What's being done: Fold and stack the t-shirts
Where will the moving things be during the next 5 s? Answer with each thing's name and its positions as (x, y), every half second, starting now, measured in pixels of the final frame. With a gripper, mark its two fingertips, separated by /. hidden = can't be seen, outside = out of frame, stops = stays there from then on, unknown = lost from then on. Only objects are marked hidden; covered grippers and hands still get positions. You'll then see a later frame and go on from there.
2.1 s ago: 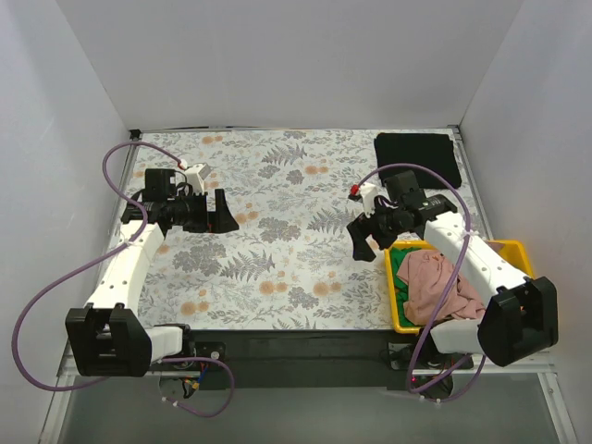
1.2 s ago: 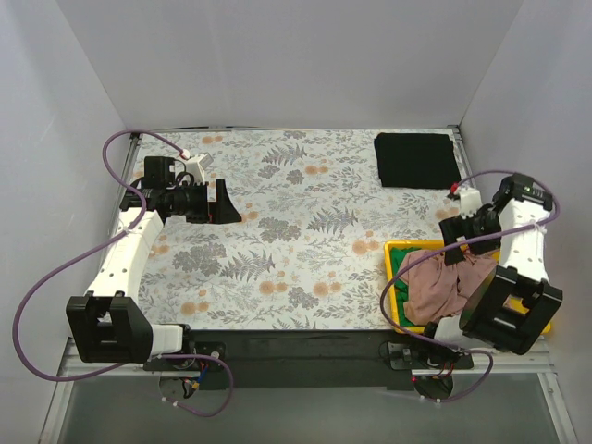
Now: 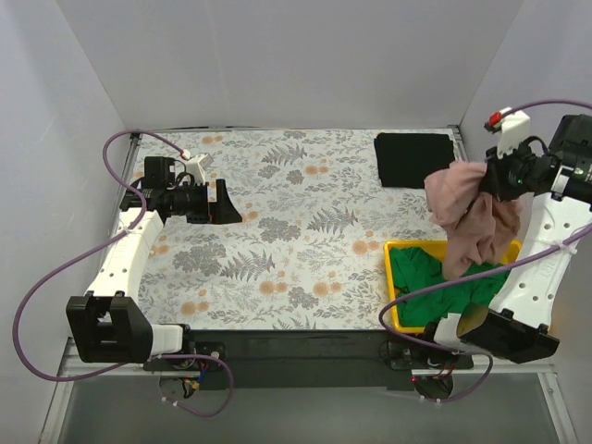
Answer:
pink t-shirt: (473, 213) (365, 154) (297, 198) (285, 231) (285, 231) (285, 231) (280, 218) (262, 188) (253, 203) (253, 203) (254, 198)
robot's left gripper: (229, 226)/(246, 206) (207, 195)/(219, 171) (194, 195)/(206, 172) (221, 228)/(235, 216) (266, 244)/(280, 242) (290, 292)/(304, 301) (300, 288)/(300, 288) (173, 123)/(173, 123) (180, 156)/(180, 156) (179, 155)/(179, 155) (169, 147)/(169, 147)
robot's right gripper: (484, 183)/(484, 182) (372, 119)/(372, 118) (337, 183)/(356, 167) (330, 226)/(342, 211) (336, 222)/(348, 210) (371, 215)/(387, 207) (370, 218)/(386, 211) (363, 216)/(378, 208) (318, 230)/(328, 218) (304, 233)/(311, 223) (320, 207)/(320, 207)

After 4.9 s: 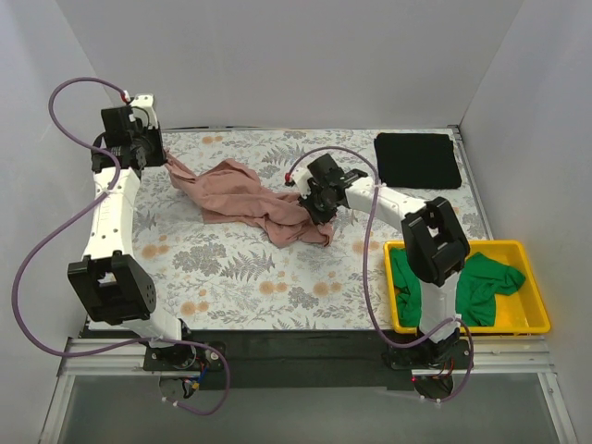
pink t-shirt: (252, 203) (266, 176) (261, 140) (256, 105) (252, 76) (252, 122) (262, 167) (259, 193) (262, 197) stops
robot's left gripper: (174, 151)/(174, 151) (125, 116)/(125, 116) (42, 74)/(42, 74) (112, 84)/(112, 84) outside (160, 154)/(160, 154) (159, 186)/(159, 186) (165, 260)/(174, 254) (182, 241)/(188, 238) (187, 274)/(189, 273) (172, 235)/(175, 234)
robot's right gripper: (315, 220)/(315, 220) (360, 124)/(360, 124) (435, 67)/(435, 67) (388, 70)/(388, 70) outside (365, 144)/(365, 144) (360, 173)/(360, 173) (373, 245)/(374, 226) (365, 234)/(367, 226) (372, 245)/(375, 239) (368, 236)/(371, 231)

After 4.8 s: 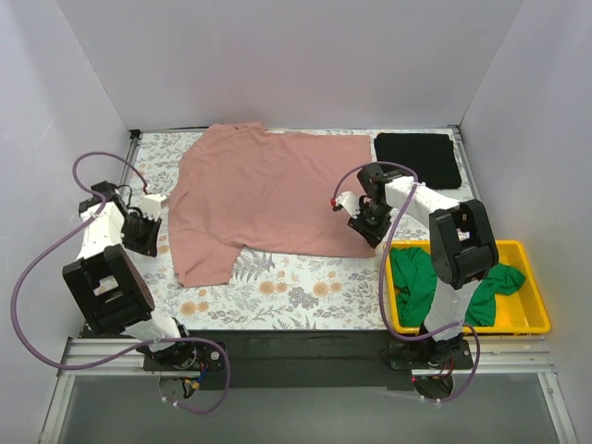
pink t-shirt: (263, 197) (263, 197) (261, 210) (259, 219) (259, 221) (259, 221) (257, 224) (253, 229) stops
robot's left gripper: (167, 255)/(167, 255) (185, 234)/(188, 232) (183, 270)/(185, 269) (178, 296)/(179, 295) (176, 281)/(179, 280) (179, 259)/(183, 257) (172, 280)/(173, 280) (159, 190)/(166, 185) (193, 152)/(201, 143) (201, 148)/(211, 140) (202, 154)/(213, 146)
robot's right gripper: (373, 246)/(375, 240) (367, 240)/(370, 236) (367, 251)/(370, 248) (371, 272)/(373, 268) (372, 260)/(375, 255) (372, 257)/(375, 252) (369, 254)/(372, 249) (357, 204)/(361, 198) (365, 154)/(374, 148) (350, 161)/(362, 155) (349, 158)/(357, 154)

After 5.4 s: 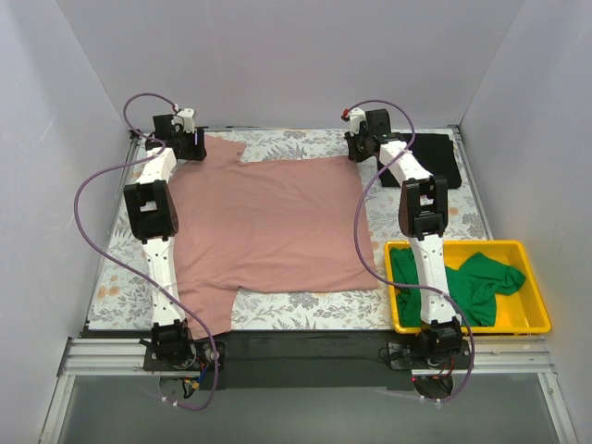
pink t-shirt: (253, 229) (253, 229) (253, 229) (253, 229) (253, 229) (253, 229) (253, 229) (253, 229) (253, 230) (253, 238) (253, 245)
robot's left gripper: (201, 154)/(212, 147) (202, 151)/(213, 142) (204, 148)/(214, 137) (201, 149)/(211, 136) (200, 150)/(209, 139) (207, 145)/(212, 140) (213, 141)/(213, 141) (203, 128)/(203, 128) (194, 140)/(194, 140) (188, 160)/(188, 160) (189, 193)/(189, 193)
robot's right gripper: (350, 155)/(352, 154) (344, 154)/(356, 150) (342, 149)/(358, 148) (348, 157)/(356, 156) (349, 157)/(349, 157) (348, 158)/(348, 158) (347, 158)/(347, 158) (349, 144)/(349, 144) (353, 154)/(353, 154) (358, 160)/(358, 160) (360, 177)/(360, 177)

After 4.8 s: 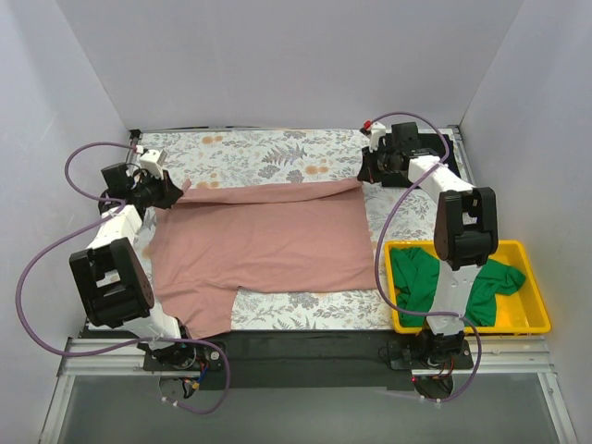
robot's left gripper: (190, 191)/(190, 191) (181, 196)/(181, 196) (181, 202)/(181, 202) (180, 227)/(183, 226) (187, 206)/(197, 202) (206, 205)/(214, 201) (212, 214)/(212, 214) (222, 250)/(227, 249) (214, 221)/(220, 218) (233, 212)/(239, 208) (254, 225)/(258, 223)
robot's right gripper: (359, 176)/(359, 176) (363, 182)/(363, 182) (364, 190)/(364, 190) (363, 200)/(369, 196) (354, 190)/(360, 185) (354, 204)/(358, 201) (357, 208)/(358, 206) (357, 214)/(361, 210) (353, 205)/(357, 200) (353, 218)/(355, 216) (354, 221)/(356, 219)

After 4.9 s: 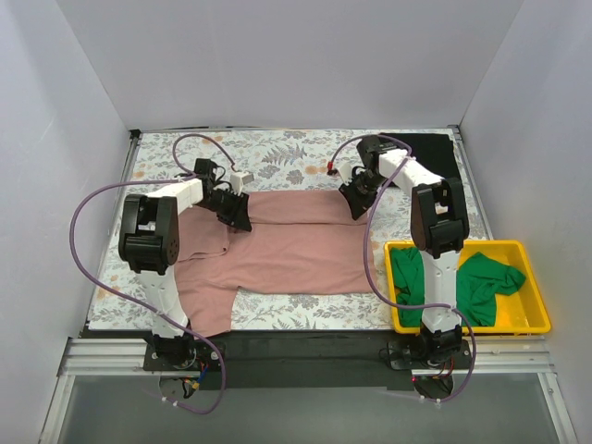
pink t-shirt: (253, 248) (253, 248) (253, 245) (249, 215) (248, 214) (248, 214) (248, 214) (248, 214) (248, 214) (248, 220) (253, 218)
robot's left gripper: (254, 230)/(258, 228) (216, 208)/(223, 203) (191, 223)/(198, 217) (187, 187)/(194, 179) (167, 194)/(180, 181) (180, 230)/(189, 221) (181, 238)/(192, 230) (174, 265)/(186, 267) (180, 281)/(187, 284) (183, 292)/(183, 292) (175, 251)/(175, 251)
robot's right gripper: (354, 218)/(356, 215) (355, 200)/(356, 198) (352, 204)/(354, 202) (347, 170)/(352, 161) (348, 193)/(358, 168) (351, 254)/(353, 244) (351, 255)/(352, 246) (352, 247)/(352, 247) (352, 247)/(352, 247) (355, 251)/(355, 251) (360, 245)/(360, 245)

